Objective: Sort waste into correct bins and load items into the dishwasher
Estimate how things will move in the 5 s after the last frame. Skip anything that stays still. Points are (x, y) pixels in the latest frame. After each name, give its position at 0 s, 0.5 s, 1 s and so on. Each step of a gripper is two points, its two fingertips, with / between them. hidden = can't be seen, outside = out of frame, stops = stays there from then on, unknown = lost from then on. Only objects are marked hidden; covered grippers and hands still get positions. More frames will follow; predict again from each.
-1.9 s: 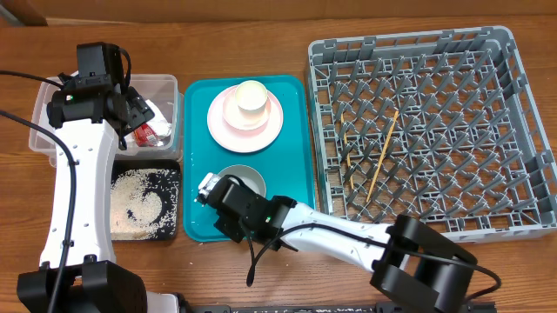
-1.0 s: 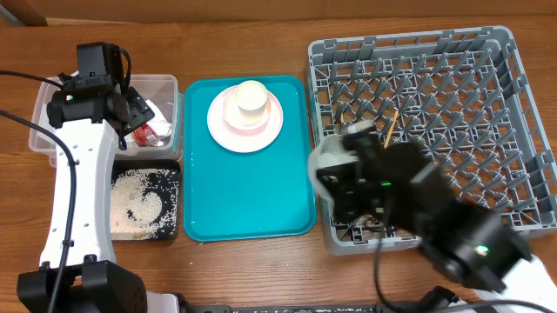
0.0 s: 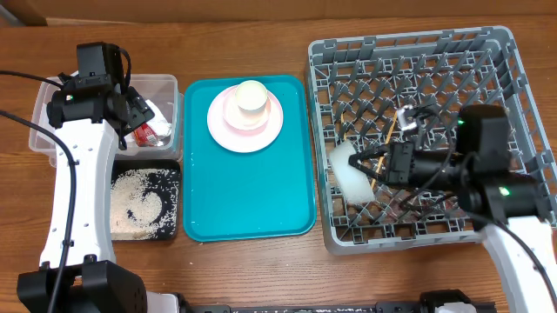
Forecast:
grey-white bowl: (351, 173) (348, 182) (352, 184) (350, 185) hidden hidden hidden (349, 185) stops
robot's right gripper: (351, 161)/(351, 162) (347, 169)/(347, 169) (362, 165)/(362, 166) (373, 168)/(379, 173) (380, 140)/(389, 148) (317, 155)/(329, 152) (239, 180)/(270, 153) (225, 185)/(256, 157) (229, 187)/(261, 160) (224, 194)/(254, 168) (260, 158)/(275, 152)

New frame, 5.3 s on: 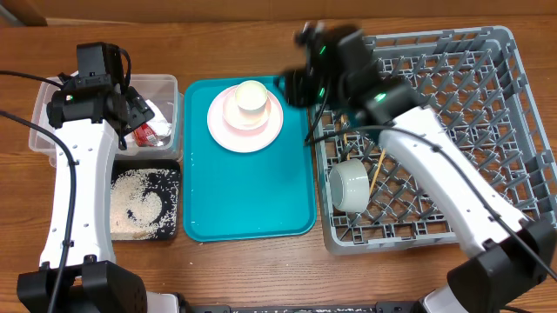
white cup: (251, 99) (251, 99) (251, 99) hidden hidden hidden hidden (274, 32) (336, 31) (331, 55) (337, 64)
robot's right gripper: (276, 75)/(292, 71) (239, 60)/(252, 54) (221, 99)/(229, 93) (233, 104)/(240, 98) (239, 108)/(242, 105) (242, 112)/(245, 109) (244, 110)/(244, 110) (279, 40)/(280, 40) (356, 32)/(356, 32) (342, 54)/(342, 54) (351, 59)/(351, 59)

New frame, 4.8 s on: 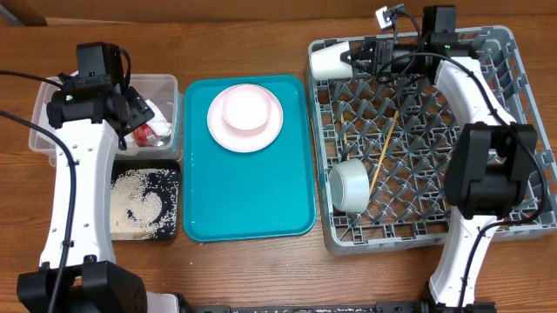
white cup: (331, 62) (347, 68) (345, 70) (347, 75) (353, 77) (355, 79) (356, 81) (356, 82) (358, 83) stops
robot's right gripper: (343, 59)/(343, 59) (357, 64)/(357, 65) (356, 65)/(356, 65) (354, 74)/(355, 74) (367, 79)/(367, 80) (382, 85)/(382, 87) (365, 62)/(368, 62) (348, 56)/(353, 55) (346, 72)/(351, 71) (361, 84)/(367, 83) (302, 88)/(321, 85)

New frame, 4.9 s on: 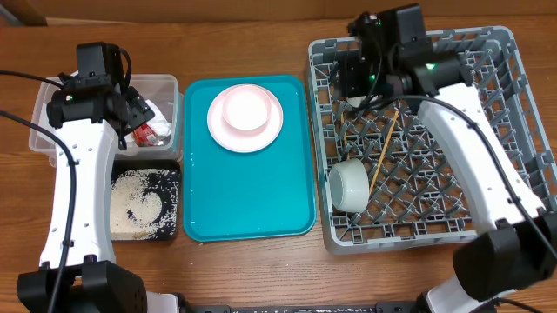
robot's right gripper: (321, 81)/(334, 79) (246, 112)/(268, 104) (210, 134)/(241, 115) (209, 131)/(243, 113) (211, 132)/(246, 117) (209, 119)/(240, 104) (222, 129)/(242, 117) (230, 133)/(243, 126) (230, 130)/(243, 123) (232, 132)/(244, 125) (237, 132)/(246, 127)

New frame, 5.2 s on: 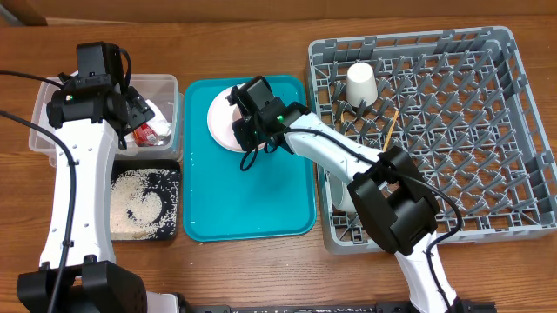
small pink bowl: (252, 110) (253, 108) (255, 105) (267, 99) (301, 99) (326, 100) (339, 101) (352, 102) (356, 109) (361, 115) (367, 117)
robot's right gripper: (238, 134)/(247, 129) (239, 136)/(249, 131) (241, 123)/(241, 122) (249, 102)/(249, 102) (287, 97)/(287, 97) (332, 86)/(332, 86) (357, 92)/(357, 92) (354, 92)/(354, 92) (353, 95)/(353, 95) (365, 101)/(366, 103) (404, 97)/(407, 108)

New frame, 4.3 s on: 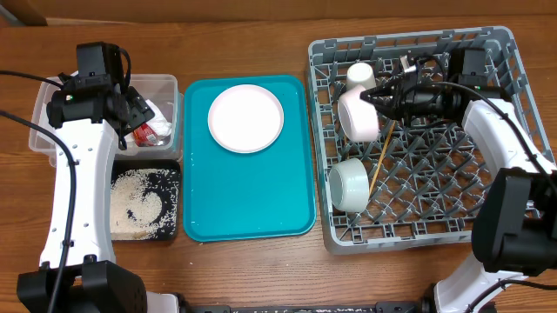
small pink bowl: (359, 114) (364, 116) (370, 118) stops
robot's right gripper: (361, 99)/(361, 99) (393, 98)/(395, 106) (405, 98)/(408, 109) (323, 97)/(336, 100) (235, 131)/(257, 125) (237, 137)/(260, 130) (234, 144)/(257, 135) (239, 145)/(252, 139) (244, 137)/(244, 137) (250, 136)/(250, 136) (249, 145)/(249, 145)

